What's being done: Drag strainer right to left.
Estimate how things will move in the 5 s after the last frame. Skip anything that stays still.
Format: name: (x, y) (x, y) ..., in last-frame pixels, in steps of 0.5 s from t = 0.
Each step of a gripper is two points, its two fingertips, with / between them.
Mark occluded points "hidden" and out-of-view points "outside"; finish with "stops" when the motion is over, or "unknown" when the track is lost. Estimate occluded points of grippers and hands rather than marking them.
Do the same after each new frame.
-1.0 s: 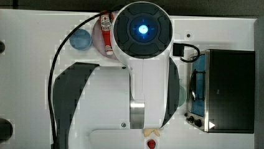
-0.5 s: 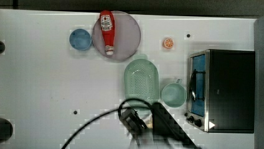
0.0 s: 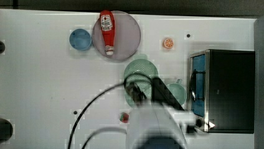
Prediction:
green oval strainer: (141, 85) (141, 85) (141, 85) (141, 85) (137, 85) (127, 86) (117, 87) (103, 87) (87, 86) (76, 85) (66, 87)
gripper: (153, 113)/(136, 91) (139, 112)/(131, 94) (134, 97)/(131, 79) (132, 98)/(129, 81) (124, 96)/(122, 79) (115, 101)/(113, 85) (107, 100)/(107, 83) (90, 96)/(90, 79) (74, 95)/(75, 78) (64, 93)/(65, 76) (55, 96)/(57, 80)

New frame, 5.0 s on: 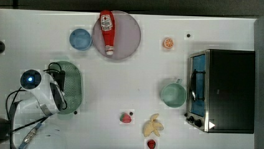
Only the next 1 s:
green oval strainer: (65, 88) (60, 87) (57, 86)
gripper: (55, 96)/(57, 80) (46, 95)/(47, 79) (48, 98)/(47, 81)

